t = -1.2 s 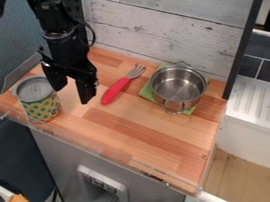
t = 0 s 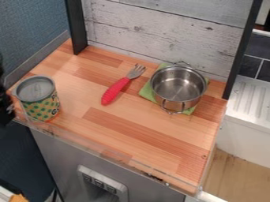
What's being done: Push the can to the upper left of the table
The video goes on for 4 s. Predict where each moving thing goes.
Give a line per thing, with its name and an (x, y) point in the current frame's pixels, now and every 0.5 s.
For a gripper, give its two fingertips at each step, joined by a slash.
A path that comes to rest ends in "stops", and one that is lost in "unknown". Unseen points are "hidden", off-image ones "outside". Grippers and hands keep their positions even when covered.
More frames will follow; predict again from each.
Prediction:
green and yellow dotted can: (38, 99) (41, 98) (54, 91) (72, 79) (79, 64) (83, 58) (84, 57) (85, 56) (86, 56)
black robot gripper: (0, 112)/(3, 125) (4, 119)/(19, 130) (24, 105)/(48, 116) (46, 94)/(68, 103) (57, 82)/(80, 89) (57, 73)/(79, 78) (49, 64)/(72, 71) (40, 55)/(64, 63) (35, 50)/(59, 59)

